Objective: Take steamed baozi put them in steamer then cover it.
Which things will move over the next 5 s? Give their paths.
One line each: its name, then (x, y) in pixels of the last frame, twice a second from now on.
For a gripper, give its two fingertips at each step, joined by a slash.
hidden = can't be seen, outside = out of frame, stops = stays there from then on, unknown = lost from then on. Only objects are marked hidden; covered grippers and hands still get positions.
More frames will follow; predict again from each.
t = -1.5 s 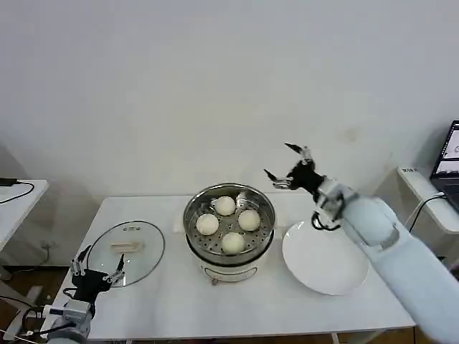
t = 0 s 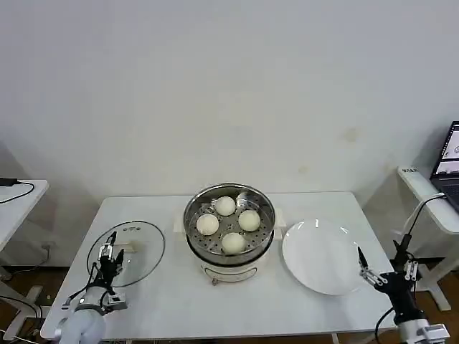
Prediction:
glass lid with cream handle: (125, 254) (125, 254) (126, 254) (126, 254) (119, 248) (111, 234) (147, 225) (183, 215) (212, 211) (226, 214) (229, 218)
robot's left gripper: (120, 233)/(127, 248) (123, 228)/(129, 244) (125, 233)/(125, 233) (127, 235)/(127, 235) (120, 228)/(120, 228) (109, 212)/(109, 212) (124, 186)/(124, 186) (173, 183)/(173, 183) (219, 189)/(219, 189) (229, 191)/(229, 191) (232, 194)/(232, 194)
robot's right gripper: (362, 243)/(393, 238) (366, 248)/(397, 244) (365, 250)/(396, 246) (364, 249)/(395, 245) (359, 247)/(390, 242) (352, 246)/(383, 242) (348, 249)/(378, 244) (343, 250)/(372, 246) (338, 252)/(367, 248) (337, 255)/(366, 250) (336, 256)/(364, 251)

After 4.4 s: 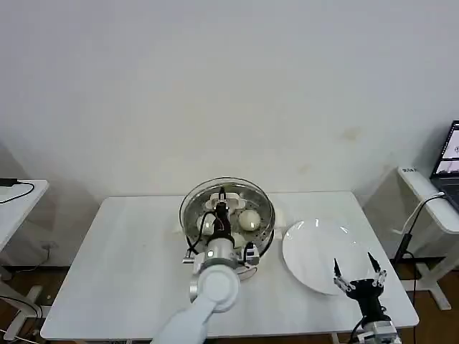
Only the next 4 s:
robot's left gripper: (228, 190)/(228, 190) (231, 194)/(231, 194) (231, 194)/(231, 194) (233, 196)/(233, 196) (233, 186)/(234, 204) (227, 187)/(230, 205) (209, 192)/(220, 211) (140, 210)/(170, 220) (96, 264)/(128, 264)
robot's right gripper: (337, 255)/(365, 250) (336, 255)/(365, 251) (336, 256)/(364, 251) (334, 257)/(362, 252) (332, 257)/(360, 252) (331, 258)/(358, 253) (329, 261)/(357, 256) (326, 265)/(354, 259) (322, 268)/(349, 261)

